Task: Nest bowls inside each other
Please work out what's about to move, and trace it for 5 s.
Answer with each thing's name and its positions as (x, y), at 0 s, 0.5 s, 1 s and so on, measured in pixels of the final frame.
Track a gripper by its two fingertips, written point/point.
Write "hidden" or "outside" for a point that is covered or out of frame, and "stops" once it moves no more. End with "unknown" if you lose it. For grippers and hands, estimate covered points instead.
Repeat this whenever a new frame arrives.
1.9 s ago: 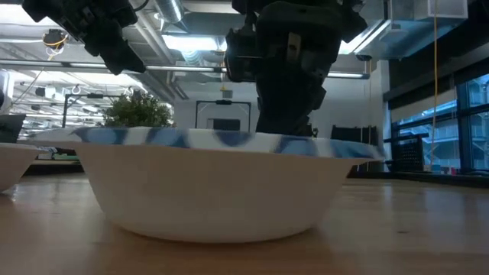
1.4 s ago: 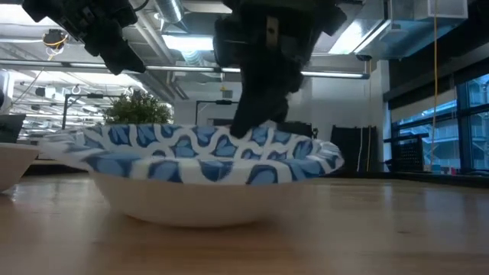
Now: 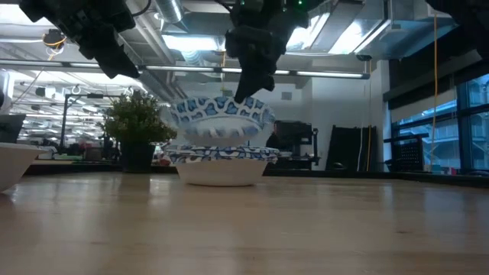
blue-patterned paper bowl: (219, 123) (222, 156) stops
robot's left gripper: (138, 77)/(135, 72) (137, 77)/(134, 73) (137, 77)/(134, 73) (138, 80)/(135, 76) (138, 80)/(135, 76) (138, 79)/(135, 76) (130, 78)/(127, 73) (124, 70)/(120, 62) (89, 55)/(85, 45) (70, 52)/(68, 48) (50, 95)/(44, 90)
robot's right gripper: (238, 101)/(238, 101) (240, 137)/(241, 137) (229, 135)/(231, 138) (236, 102)/(239, 106) (268, 59)/(271, 64) (296, 65)/(298, 75) (314, 89)/(316, 100) stops

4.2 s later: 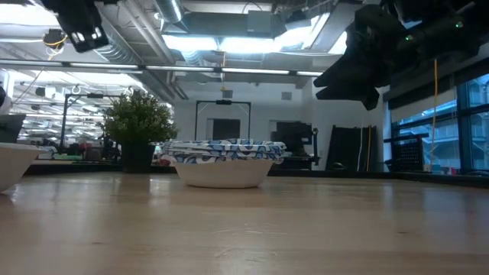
blue-patterned paper bowl: (11, 165) (11, 165) (11, 165) (11, 165) (10, 165) (9, 165) (8, 166) (13, 162) (28, 152) (42, 142) (98, 124)
robot's left gripper: (91, 37)/(87, 29) (72, 71)/(71, 67) (41, 104)/(28, 97) (50, 119)/(32, 114) (52, 143)/(32, 139) (62, 147)/(43, 143) (48, 156)/(27, 153) (36, 164)/(22, 162) (42, 163)/(41, 163) (77, 147)/(77, 147) (138, 111)/(138, 111)

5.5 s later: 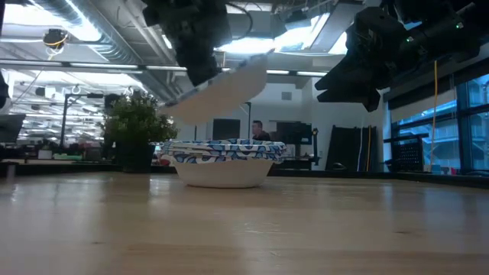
blue-patterned paper bowl: (219, 92) (224, 101) (219, 139) (219, 152) stops
robot's left gripper: (217, 90)/(217, 90) (216, 99)/(216, 99) (210, 134)/(210, 134) (207, 139)/(208, 136) (218, 132)/(218, 130) (229, 57)/(229, 54) (191, 9)/(191, 4) (163, 39)/(164, 35) (165, 51)/(167, 49) (152, 81)/(155, 78) (144, 89)/(146, 86)
robot's right gripper: (316, 90)/(317, 100) (316, 90)/(317, 100) (317, 92)/(318, 102) (317, 92)/(318, 101) (317, 92)/(318, 101) (317, 90)/(318, 99) (336, 59)/(337, 68) (348, 62)/(351, 68) (348, 75)/(352, 80) (348, 79)/(351, 84) (349, 83)/(351, 88)

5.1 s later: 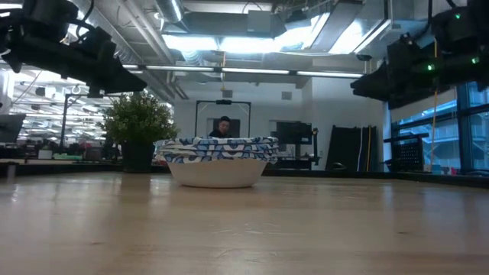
robot's left gripper: (144, 89)/(146, 86) (141, 94)/(144, 92) (134, 110)/(137, 108) (135, 102)/(138, 99) (131, 96)/(134, 92) stops

